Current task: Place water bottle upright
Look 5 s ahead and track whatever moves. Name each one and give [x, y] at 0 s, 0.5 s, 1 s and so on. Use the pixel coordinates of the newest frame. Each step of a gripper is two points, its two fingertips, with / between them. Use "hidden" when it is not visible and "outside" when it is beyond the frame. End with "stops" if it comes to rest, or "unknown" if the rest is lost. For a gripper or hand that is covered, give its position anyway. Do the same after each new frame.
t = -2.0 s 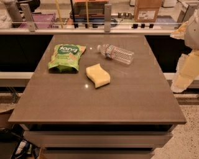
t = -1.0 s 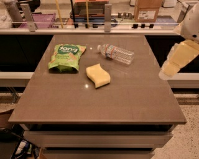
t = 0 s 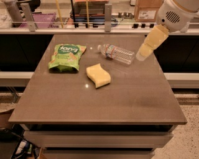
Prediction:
robot gripper with yellow fingers: [140, 58]/[152, 37] [127, 54]/[139, 34] [123, 51]/[135, 32] [117, 48]/[129, 31] [114, 51]/[125, 35] [110, 54]/[120, 39] [108, 57]/[118, 43] [107, 59]/[117, 45] [106, 60]/[115, 46] [107, 61]/[116, 48] [107, 62]/[115, 50]

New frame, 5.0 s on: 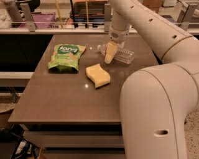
clear plastic water bottle: [117, 54] [116, 55] [116, 55] [115, 54] [115, 54] [119, 52] [123, 52] [129, 50] [132, 40] [134, 29] [133, 20]
robot gripper with yellow fingers: [107, 62]/[115, 50] [109, 61]/[114, 51] [110, 60]/[114, 52] [110, 60]/[114, 52] [109, 59]/[113, 51] [113, 57]/[117, 49] [117, 57]/[121, 48] [121, 54]/[125, 46] [124, 45]/[127, 37] [126, 34]/[128, 27] [124, 26]/[127, 19]

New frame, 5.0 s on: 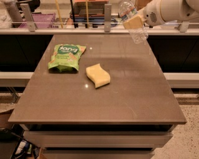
clear plastic water bottle: [133, 20] [128, 19] [125, 19] [122, 19] [119, 20] [117, 22] [115, 24] [114, 27] [113, 31] [113, 36] [113, 37]
robot gripper with yellow fingers: [124, 26]/[127, 19] [121, 24]/[123, 17] [118, 22]/[120, 16] [115, 23]/[117, 16] [112, 23]/[115, 17] [110, 26]/[113, 20] [108, 29]/[111, 22] [107, 32]/[110, 25] [106, 35]/[110, 28] [106, 39]/[110, 33] [106, 41]/[110, 34]

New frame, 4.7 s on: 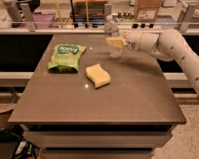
clear plastic water bottle: [113, 37] [113, 38] [113, 38] [113, 38] [113, 38] [113, 38] [112, 36] [111, 30] [110, 26] [111, 26] [113, 29]
robot gripper with yellow fingers: [106, 41]/[110, 34] [106, 41]/[110, 34] [106, 41]/[110, 35] [106, 41]/[110, 35] [106, 41]/[110, 35] [106, 41]/[110, 35] [105, 39]/[109, 33] [104, 34]/[108, 28] [103, 31]/[107, 24] [104, 31]/[108, 24] [107, 34]/[111, 27]

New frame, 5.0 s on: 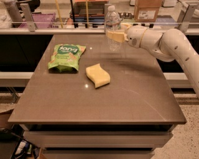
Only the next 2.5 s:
clear plastic water bottle: [113, 29] [114, 31] [115, 34] [115, 37] stops
robot gripper with yellow fingers: [107, 34]/[111, 27] [107, 35]/[111, 29] [108, 38]/[112, 31] [108, 40]/[112, 34] stops

